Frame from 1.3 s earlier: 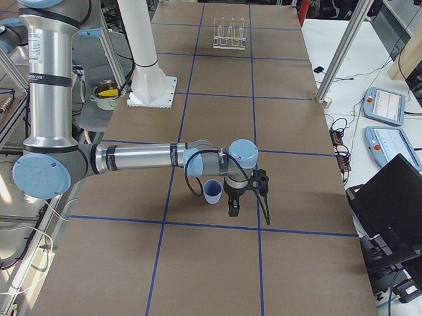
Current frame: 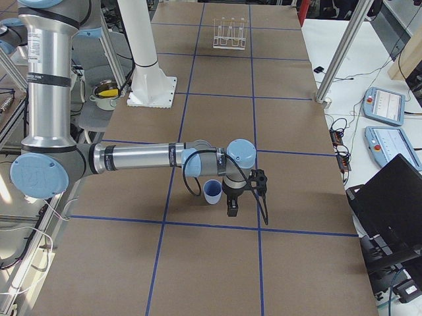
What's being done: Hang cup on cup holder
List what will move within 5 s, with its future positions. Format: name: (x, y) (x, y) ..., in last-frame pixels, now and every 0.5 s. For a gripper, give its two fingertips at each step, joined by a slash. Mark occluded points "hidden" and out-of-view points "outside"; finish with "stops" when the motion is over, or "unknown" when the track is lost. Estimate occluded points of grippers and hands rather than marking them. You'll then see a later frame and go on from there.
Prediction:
light blue cup: (212, 192) (212, 192) (212, 192) (212, 192) (212, 192) (212, 192) (212, 192) (213, 189) (216, 182) hidden hidden
robot's left gripper: outside/(234, 3) outside/(236, 3) outside/(237, 4) outside/(237, 3) outside/(237, 3) outside/(237, 4) outside/(237, 3) outside/(237, 4) outside/(237, 3) outside/(240, 4) (245, 7)/(245, 10)
robot's right gripper: (228, 191)/(230, 213) (228, 190)/(230, 211) (228, 189)/(231, 210) (225, 186)/(230, 206) (215, 187)/(222, 206) (212, 189)/(219, 208) (211, 190)/(217, 207) (213, 197)/(214, 201) (219, 187)/(220, 188) (225, 169)/(226, 170) (233, 142)/(233, 143)

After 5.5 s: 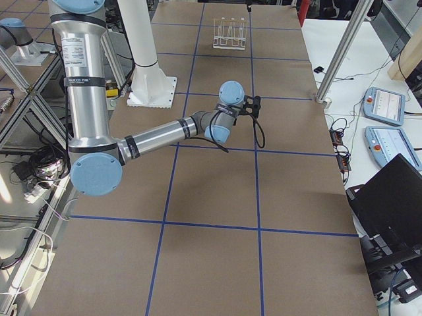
light blue cup: hidden hidden hidden hidden (220, 38) (216, 31) (213, 28) (210, 26) (207, 25) stops
robot's left gripper: (248, 12)/(249, 14) (246, 22)/(249, 23) (237, 33)/(241, 30) (227, 36)/(231, 29) (219, 34)/(224, 23) (210, 32)/(217, 17) (207, 29)/(214, 13) (205, 29)/(212, 13) stops
robot's right gripper: (235, 114)/(235, 115) (233, 91)/(233, 92) (229, 72)/(228, 73) (221, 62)/(221, 63) (217, 48)/(216, 49) (212, 37)/(211, 38) (206, 34)/(206, 35) (203, 33)/(203, 33) (203, 32)/(202, 32) stops

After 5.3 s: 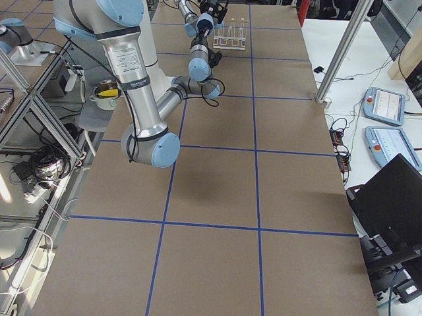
light blue cup: (205, 24) (205, 24) (205, 24) (214, 22) (224, 20) (235, 17) (249, 12) (258, 10) (251, 15) (244, 19) (240, 22)
robot's left gripper: (203, 27)/(209, 13) (203, 26)/(209, 14) (203, 27)/(210, 14) (208, 26)/(214, 14) (226, 21)/(231, 9) (240, 22)/(242, 13) (253, 12)/(255, 9) (258, 6)/(258, 7) (248, 9)/(249, 12) (242, 13)/(243, 17) (241, 17)/(241, 21)
robot's right gripper: (200, 30)/(200, 31) (204, 26)/(197, 36) (208, 26)/(199, 41) (222, 37)/(214, 54) (234, 65)/(229, 83) (252, 94)/(249, 114) (267, 124)/(266, 145) (274, 154)/(278, 175) (268, 158)/(273, 179) (265, 158)/(269, 179) (264, 158)/(268, 179)

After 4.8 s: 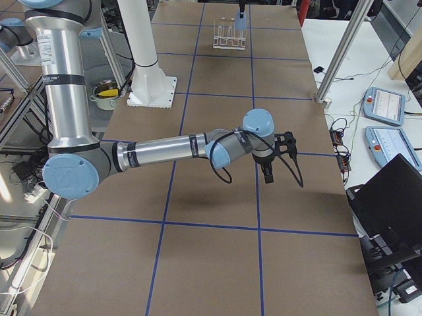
light blue cup: (241, 21) (240, 23) (239, 26) (239, 28) (238, 31) (238, 33) stops
robot's left gripper: (241, 16)/(241, 20) (240, 18)/(240, 22) (241, 20)/(241, 24) (240, 22)/(240, 27) (239, 24)/(239, 29) (239, 24)/(238, 30) (241, 15)/(238, 20) outside/(240, 3) outside/(235, 1) stops
robot's right gripper: (264, 158)/(269, 179) (263, 159)/(268, 180) (263, 159)/(267, 180) (262, 160)/(267, 181) (262, 160)/(267, 181) (262, 160)/(267, 180) (262, 160)/(266, 181) (259, 164)/(263, 184) (253, 175)/(257, 196) (245, 185)/(251, 207) (241, 190)/(246, 212)

